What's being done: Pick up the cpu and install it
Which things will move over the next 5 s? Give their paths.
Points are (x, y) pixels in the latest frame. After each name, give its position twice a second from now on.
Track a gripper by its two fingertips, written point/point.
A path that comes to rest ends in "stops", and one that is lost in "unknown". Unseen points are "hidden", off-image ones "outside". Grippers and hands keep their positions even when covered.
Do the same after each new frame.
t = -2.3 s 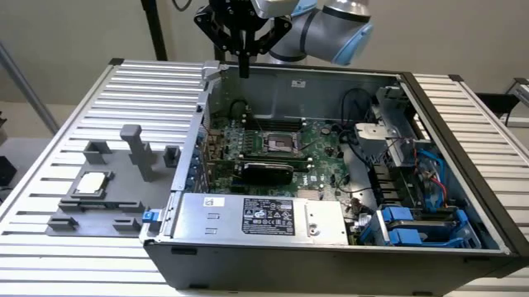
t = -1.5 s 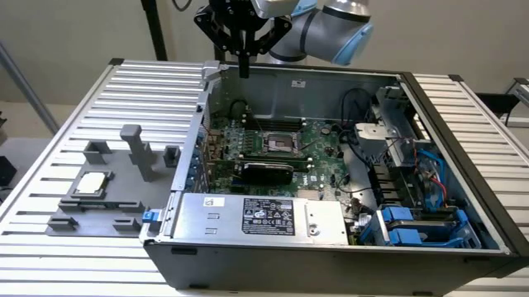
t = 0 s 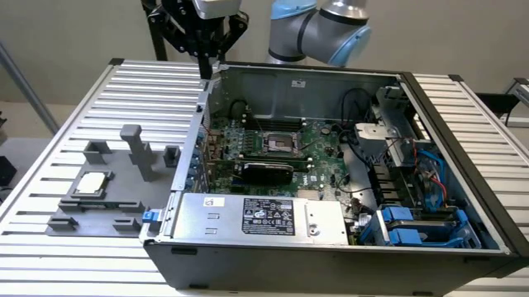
gripper: (210, 77)/(210, 77) (195, 78)/(195, 78) (180, 78)/(179, 78) (164, 79)/(164, 79) (149, 79)/(149, 79) (133, 80)/(133, 80) (118, 82)/(118, 82) (103, 85)/(103, 85) (89, 89)/(89, 89) (76, 93)/(75, 93) (62, 97)/(62, 97)

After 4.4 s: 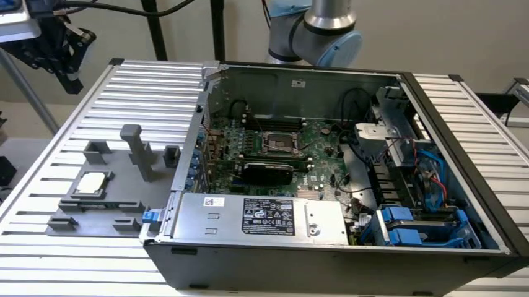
gripper: (78, 92)/(78, 92) (65, 96)/(64, 96) (53, 101)/(53, 101) (52, 102)/(52, 102) (52, 102)/(51, 102) (52, 102)/(52, 102) (55, 102)/(48, 102) (63, 102)/(40, 101) (69, 101)/(32, 98) (72, 102)/(29, 99) (74, 108)/(32, 105)

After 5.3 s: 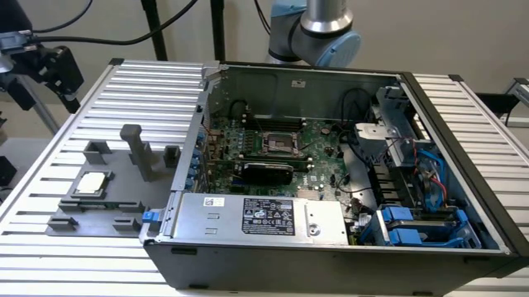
gripper: (75, 111)/(33, 108) (77, 117)/(35, 114) (79, 122)/(37, 119) (81, 126)/(40, 124) (83, 130)/(43, 128) (86, 134)/(46, 132) (88, 138)/(48, 136) (90, 141)/(51, 140) (92, 145)/(53, 144) (94, 149)/(56, 148) (96, 152)/(58, 151)

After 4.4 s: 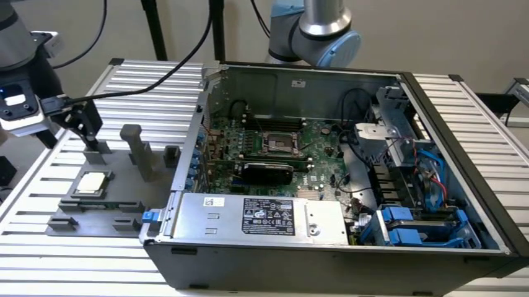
gripper: (93, 148)/(55, 147) (95, 152)/(58, 150) (97, 155)/(60, 154) (99, 159)/(62, 158) (100, 163)/(64, 162) (102, 166)/(66, 165) (103, 170)/(68, 169) (105, 173)/(70, 172) (106, 176)/(71, 175) (107, 179)/(73, 178) (108, 182)/(74, 181)

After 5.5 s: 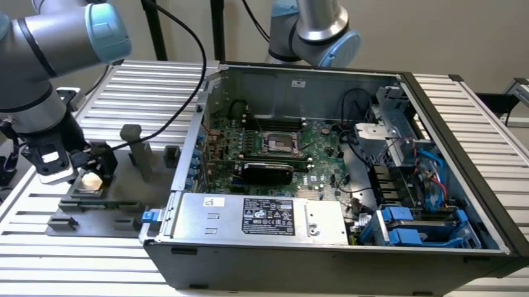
silver square CPU: (91, 182) (91, 182) (91, 182) (91, 182) (91, 182) (91, 182) (91, 182) (90, 181) (84, 174) (78, 167) (74, 162)
gripper: (108, 183)/(75, 182) (108, 184)/(75, 182) (109, 184)/(75, 183) (109, 185)/(76, 183) (108, 185)/(77, 184) (106, 186)/(79, 185) (104, 186)/(81, 185) (104, 185)/(81, 184) (100, 180)/(77, 179) (96, 173)/(71, 172) (91, 165)/(66, 164)

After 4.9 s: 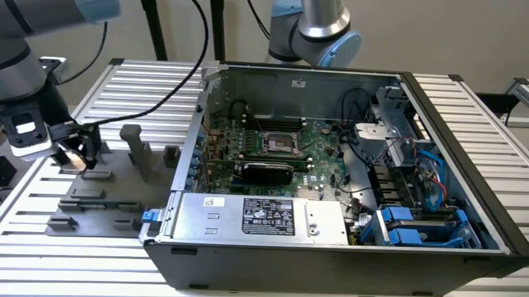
silver square CPU: (74, 162) (70, 155) (65, 146) (62, 137) (60, 128) (65, 118) (75, 110) (85, 101) (99, 96) (114, 93) (130, 92)
gripper: (92, 167)/(67, 165) (88, 159)/(62, 158) (85, 150)/(58, 149) (83, 141)/(55, 140) (81, 132)/(53, 130) (86, 121)/(56, 120) (97, 113)/(66, 111) (109, 105)/(78, 104) (123, 100)/(91, 98) (138, 97)/(106, 95) (154, 96)/(122, 94)

